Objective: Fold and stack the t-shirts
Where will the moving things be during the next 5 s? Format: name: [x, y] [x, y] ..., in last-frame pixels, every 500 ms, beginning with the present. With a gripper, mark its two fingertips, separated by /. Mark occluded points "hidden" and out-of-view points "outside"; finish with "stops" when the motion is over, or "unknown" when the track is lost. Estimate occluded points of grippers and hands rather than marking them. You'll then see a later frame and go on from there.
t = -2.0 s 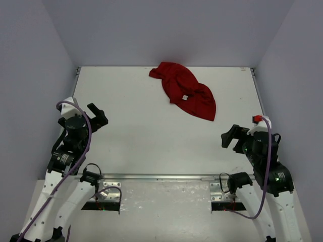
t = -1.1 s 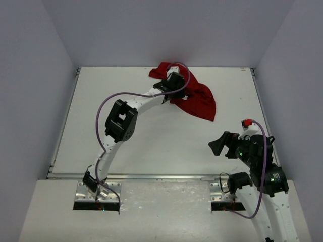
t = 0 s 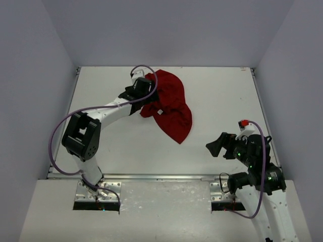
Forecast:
red t-shirt: [169, 104] [169, 104] [169, 104] [169, 104] [169, 104] [169, 104] [168, 104] [167, 104] [165, 102] [162, 101] [158, 86]
robot's left gripper: [140, 99]/[156, 96] [168, 80]/[179, 81] [167, 97]/[175, 100] [169, 96]/[175, 98] [170, 96]/[171, 96] [164, 81]/[164, 81] [137, 90]/[137, 90] [134, 90]/[134, 90] [105, 87]/[105, 87] [106, 87]/[106, 87] [56, 25]/[56, 25]
robot's right gripper: [207, 145]/[222, 145] [206, 144]/[221, 144] [205, 145]/[220, 145] [205, 145]/[219, 145] [205, 145]/[219, 145] [193, 142]/[204, 144] [179, 144]/[189, 145] [179, 139]/[179, 139] [221, 117]/[221, 117] [222, 104]/[222, 104] [259, 52]/[259, 52]

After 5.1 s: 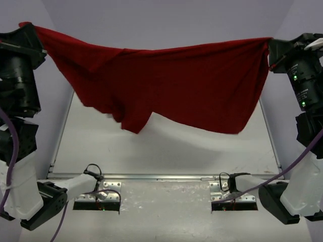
red t-shirt: [156, 82] [149, 107] [160, 92] [173, 95] [172, 90] [170, 84] [166, 70] [162, 60] [165, 104] [163, 128] [166, 108]
robot's left gripper: [38, 23]/[38, 23] [71, 32]/[71, 32] [56, 32]/[56, 32] [90, 38]/[90, 38] [52, 48]/[52, 48] [117, 34]/[117, 34] [90, 5]/[90, 5] [93, 42]/[93, 42] [102, 109]/[102, 109] [111, 139]/[111, 139] [106, 83]/[106, 83]
robot's right gripper: [271, 39]/[271, 39] [256, 55]/[256, 55] [277, 63]/[277, 63] [273, 65]/[273, 65] [293, 77]/[293, 77] [236, 53]/[236, 53] [245, 31]/[245, 31] [242, 65]/[242, 65] [227, 130]/[227, 130] [222, 143]/[222, 143] [228, 100]/[228, 100]

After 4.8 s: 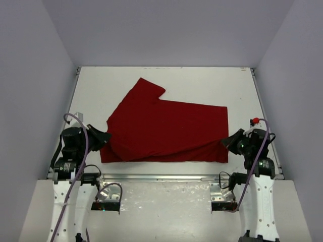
red t-shirt: [163, 128] [171, 85] [168, 43] [150, 109] [155, 113] [165, 73] [146, 34] [158, 89] [163, 114] [163, 118] [164, 118]
robot's left gripper: [110, 135]/[110, 135] [112, 38]/[112, 38] outside [49, 42]/[49, 42] [69, 24]/[69, 24] [94, 15]/[94, 15] outside [103, 102]/[103, 102] [108, 128]/[108, 128] [107, 134]/[107, 134] [106, 125]/[106, 125]
robot's right gripper: [222, 140]/[222, 140] [229, 46]/[229, 46] [258, 22]/[258, 22] [262, 52]/[262, 52] [256, 52]/[256, 52] [242, 31]/[242, 31] [251, 28]/[251, 28] [220, 116]/[220, 116] [217, 140]/[217, 140] [218, 145]/[218, 145] [218, 151]/[218, 151]

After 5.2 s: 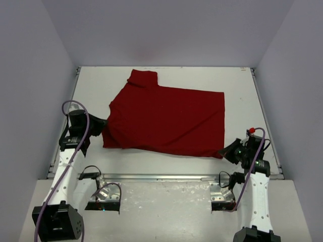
robot's left gripper: [107, 122]/[107, 122] [108, 112]/[108, 112] [111, 108]/[111, 108] [113, 105]/[113, 105] [114, 105]/[114, 105] [115, 102]/[115, 102] [116, 100]/[117, 99] [110, 103]/[120, 90] [100, 138]/[108, 126] [104, 141]/[112, 131] [106, 139]/[110, 134]
robot's right gripper: [219, 151]/[219, 151] [222, 149]/[222, 149] [222, 146]/[222, 146] [222, 141]/[222, 141] [221, 137]/[221, 137] [221, 133]/[221, 133] [214, 123]/[222, 127] [188, 119]/[200, 119] [142, 122]/[150, 115] [132, 121]/[137, 116] [131, 123]/[133, 121]

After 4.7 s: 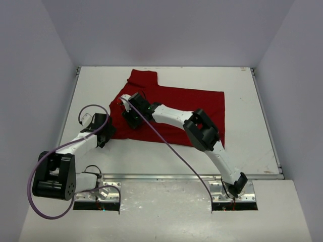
robot's left gripper: [105, 141]/[111, 133] [106, 138]/[109, 135] [108, 137]/[109, 136] [108, 137]/[109, 136] [108, 137]/[109, 136] [108, 135]/[108, 134] [109, 134]/[109, 134] [108, 133]/[108, 133] [104, 135]/[106, 132] [100, 130]/[104, 126] [118, 124]/[118, 124]
robot's right gripper: [130, 125]/[134, 120] [132, 122]/[132, 122] [133, 120]/[133, 120] [142, 109]/[142, 109] [142, 102]/[148, 97] [198, 128]/[216, 129] [217, 147]/[226, 150] [224, 149]/[224, 149] [225, 150]/[226, 150] [216, 134]/[234, 138] [215, 134]/[215, 134]

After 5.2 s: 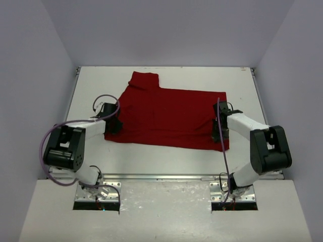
robot's left gripper: [120, 128]/[120, 128] [116, 124]/[117, 123] [112, 99]/[124, 88] [128, 74]/[139, 69] [132, 71]/[140, 69] [137, 73]/[137, 73] [132, 67]/[132, 67] [132, 65]/[132, 65] [133, 65]/[133, 65] [134, 63]/[134, 63] [134, 59]/[134, 59]
robot's right gripper: [216, 142]/[216, 142] [219, 143]/[219, 143] [201, 114]/[218, 117] [188, 135]/[199, 136] [187, 137]/[197, 135] [188, 136]/[200, 134] [200, 106]/[216, 108] [214, 87]/[228, 88] [224, 92]/[232, 92] [225, 93]/[225, 93] [225, 97]/[225, 97]

